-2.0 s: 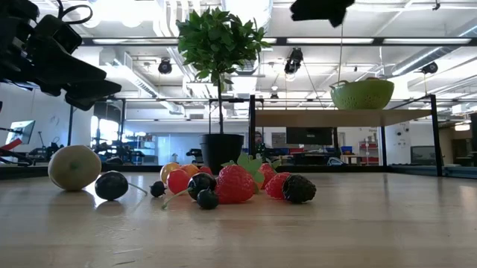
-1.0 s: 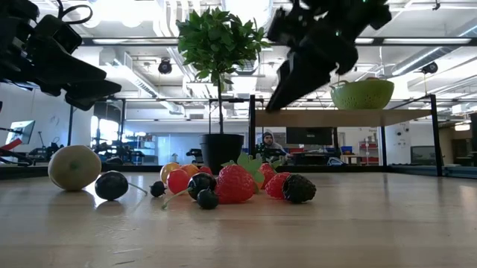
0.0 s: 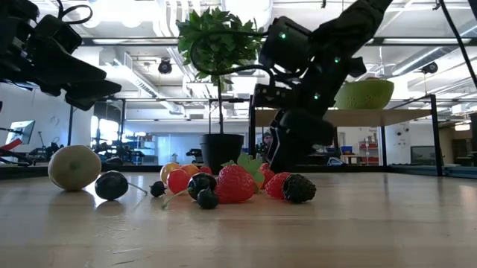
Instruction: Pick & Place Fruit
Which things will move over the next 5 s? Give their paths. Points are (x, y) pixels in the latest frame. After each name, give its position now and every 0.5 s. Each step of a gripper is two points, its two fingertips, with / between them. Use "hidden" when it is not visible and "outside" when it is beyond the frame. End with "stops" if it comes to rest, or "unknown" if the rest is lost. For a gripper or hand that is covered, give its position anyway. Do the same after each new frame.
small red berry: (266, 172) (267, 172) (270, 164) (283, 127) (296, 89) (316, 72) (338, 72) hidden hidden hidden hidden
robot's right gripper: (268, 178)/(265, 170) (263, 177)/(261, 172) (263, 176)/(261, 173) (268, 166)/(266, 164) (287, 103)/(285, 103) (314, 57)/(316, 57) (333, 74)/(338, 72) (337, 79)/(343, 77) (340, 86)/(346, 84) (333, 81)/(342, 79) (298, 45)/(302, 50)

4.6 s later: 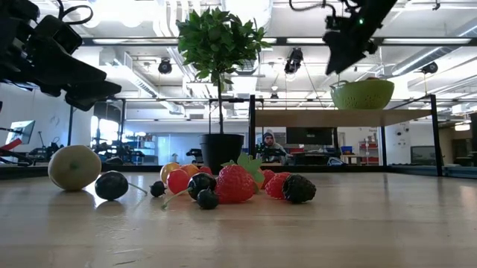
red raspberry: (267, 180) (267, 180) (267, 180) (267, 180) (267, 180) (267, 180) (269, 181) (269, 182) (276, 140) (306, 79) hidden
robot's right gripper: (327, 75)/(336, 74) (291, 37)/(294, 43) (275, 53)/(273, 58) (271, 120)/(267, 118) (265, 159)/(262, 153) (263, 171)/(261, 165) (261, 192)/(260, 184) (262, 190)/(261, 185) (271, 142)/(269, 140) (304, 66)/(305, 65) (328, 62)/(332, 62)

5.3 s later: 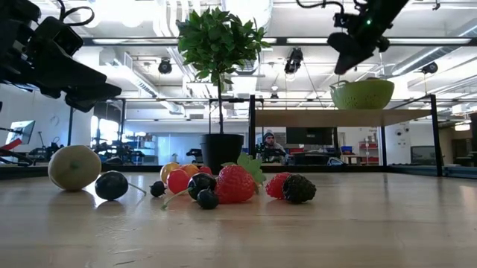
robot's right gripper: (336, 73)/(341, 72) (347, 86)/(351, 86) (349, 84)/(353, 84) (351, 81)/(357, 79) (348, 81)/(357, 78) (340, 76)/(353, 74) (329, 55)/(340, 55) (306, 30)/(305, 37) (299, 10)/(292, 22) (309, 27)/(292, 43) (310, 73)/(290, 86)

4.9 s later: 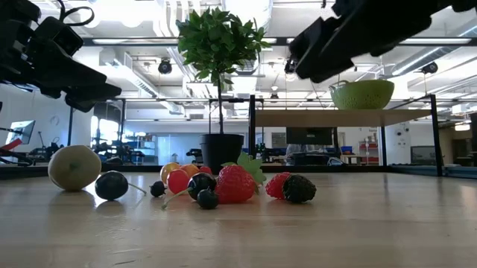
blackberry: (299, 189) (299, 189) (299, 189) (299, 189) (298, 189) (313, 133) (324, 56) hidden hidden hidden hidden
red raspberry: (280, 186) (280, 186) (280, 186) (275, 185) (271, 185) stops
robot's right gripper: (321, 61)/(298, 75) (290, 140)/(276, 144) (307, 177)/(286, 175) (301, 207)/(285, 200) (297, 205)/(289, 201) (309, 140)/(303, 140) (317, 49)/(317, 50) (337, 53)/(340, 53) (345, 85)/(349, 84) (346, 89)/(351, 89) (326, 70)/(332, 73)

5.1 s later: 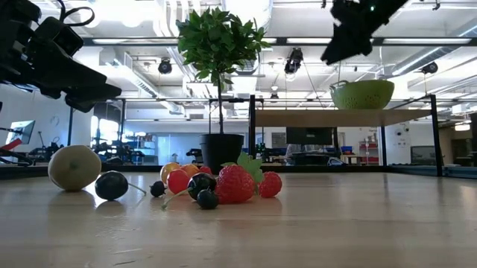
red raspberry: (270, 185) (270, 185) (270, 185) (270, 185) (270, 185) (270, 185) (270, 185) (271, 186) (271, 186) (275, 176) (296, 119)
robot's right gripper: (322, 61)/(326, 65) outside/(301, 8) (298, 0)/(291, 6) (282, 56)/(276, 60) (278, 111)/(264, 113) (280, 167)/(262, 162) (278, 195)/(258, 186) (275, 202)/(260, 194) (271, 199)/(264, 195) (271, 199)/(264, 195) (296, 125)/(291, 123)

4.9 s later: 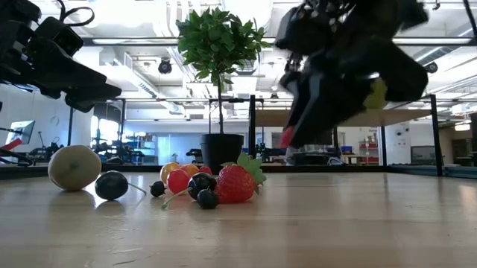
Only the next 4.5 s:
red raspberry: (291, 137) (315, 49) (336, 68) hidden hidden hidden hidden hidden hidden hidden
robot's right gripper: (290, 147)/(283, 145) (313, 54)/(313, 54) (337, 63)/(339, 63) (346, 86)/(349, 85) (345, 89)/(351, 88) (337, 78)/(343, 78) (319, 50)/(321, 53) (310, 29)/(308, 31) (300, 63)/(294, 64) (281, 115)/(272, 112)

